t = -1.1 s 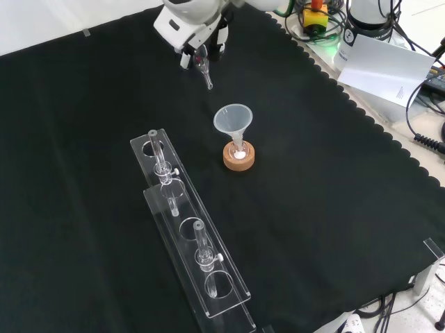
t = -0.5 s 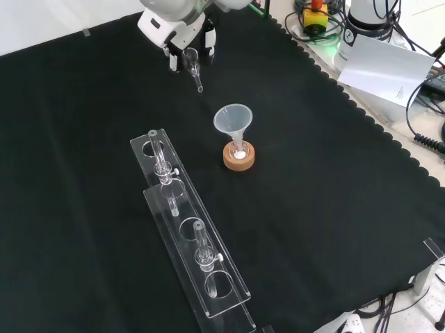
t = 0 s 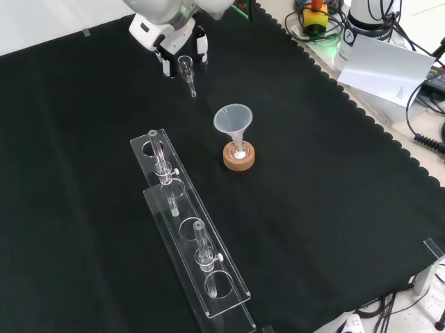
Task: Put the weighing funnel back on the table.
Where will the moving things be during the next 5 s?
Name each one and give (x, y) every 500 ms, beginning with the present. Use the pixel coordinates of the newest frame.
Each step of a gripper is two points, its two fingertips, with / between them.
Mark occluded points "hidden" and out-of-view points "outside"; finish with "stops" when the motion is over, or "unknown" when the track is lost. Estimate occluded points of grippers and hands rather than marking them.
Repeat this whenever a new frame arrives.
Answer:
glass weighing funnel: (187, 74) (188, 83) (190, 93) (191, 103) (192, 109) (192, 115) (192, 118) stops
robot gripper: (177, 75)/(196, 69) (179, 85)/(197, 79) (181, 96)/(198, 89) (183, 106)/(199, 99) (183, 112)/(199, 105) (184, 119)/(199, 111) (184, 121)/(199, 114) (183, 122)/(199, 114) (183, 123)/(198, 114) stops

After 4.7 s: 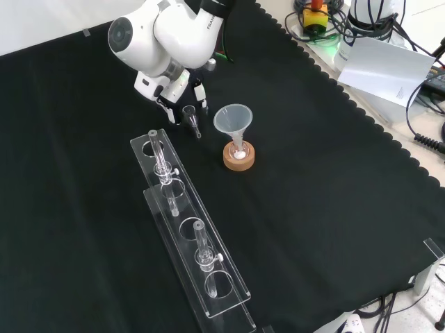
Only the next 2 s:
robot gripper: (184, 123)/(199, 116) (179, 126)/(202, 115) (173, 124)/(203, 112) (166, 123)/(204, 109) (163, 122)/(204, 108)

